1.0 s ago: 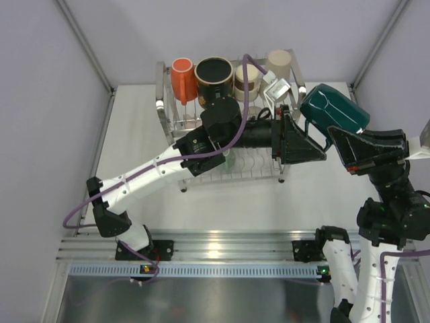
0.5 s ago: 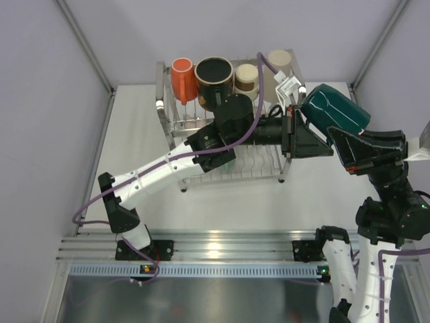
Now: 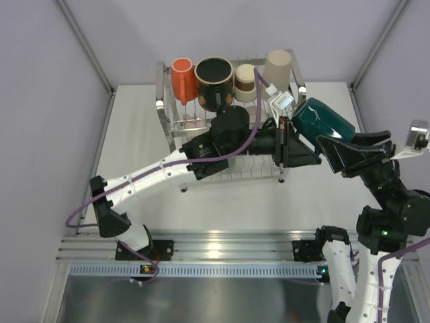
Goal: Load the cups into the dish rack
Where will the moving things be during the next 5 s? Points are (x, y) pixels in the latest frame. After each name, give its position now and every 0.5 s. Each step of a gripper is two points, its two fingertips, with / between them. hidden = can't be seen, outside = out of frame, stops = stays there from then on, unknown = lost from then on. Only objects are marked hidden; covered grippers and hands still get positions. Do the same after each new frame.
dark green mug: (323, 124) (295, 147) (278, 157) (261, 168) (254, 167) (257, 161) stops
robot's left gripper: (319, 158)/(321, 160) (290, 174)/(292, 176) (261, 181)/(264, 184) (241, 182)/(244, 184) (241, 179)/(244, 181) (245, 175)/(248, 177) (251, 171)/(255, 172) (252, 169)/(256, 171) (240, 174)/(254, 177) (235, 175)/(250, 180) (207, 153)/(228, 162)
robot's right gripper: (320, 132)/(324, 126) (320, 153)/(329, 151) (350, 163)/(360, 167) (352, 158)/(361, 164) (359, 154)/(369, 161) (362, 155)/(373, 162) (366, 156)/(377, 162) (370, 158)/(382, 164) (371, 158)/(382, 164) (328, 144)/(332, 146) (304, 132)/(314, 137)

